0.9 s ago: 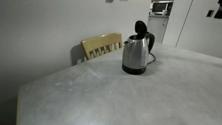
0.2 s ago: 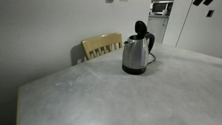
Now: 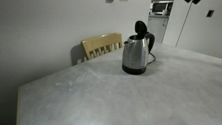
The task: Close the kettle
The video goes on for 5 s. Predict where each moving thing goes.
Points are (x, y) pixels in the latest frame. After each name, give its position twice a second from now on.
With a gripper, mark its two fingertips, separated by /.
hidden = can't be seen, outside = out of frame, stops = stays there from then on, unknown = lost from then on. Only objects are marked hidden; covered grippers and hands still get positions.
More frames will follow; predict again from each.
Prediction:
gripper: (194, 1)/(187, 0) (172, 6)/(170, 5) (159, 2)/(159, 1) (156, 13)/(156, 13) (147, 17)/(147, 17) (141, 24)/(141, 24) (138, 27)/(138, 27) (140, 28)/(140, 28) (143, 35)/(142, 35) (141, 35)/(141, 35) (146, 33)/(146, 33)

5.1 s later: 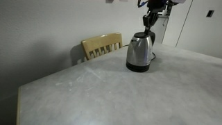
gripper: (146, 33)/(146, 33) (147, 33)/(147, 33) (147, 33)/(147, 33) (147, 33)/(147, 33) (147, 33)/(147, 34) (145, 35)/(145, 35) (145, 35)/(145, 35) (145, 35)/(145, 35) (144, 35)/(144, 35) (143, 29)/(143, 29) (149, 23)/(149, 23)

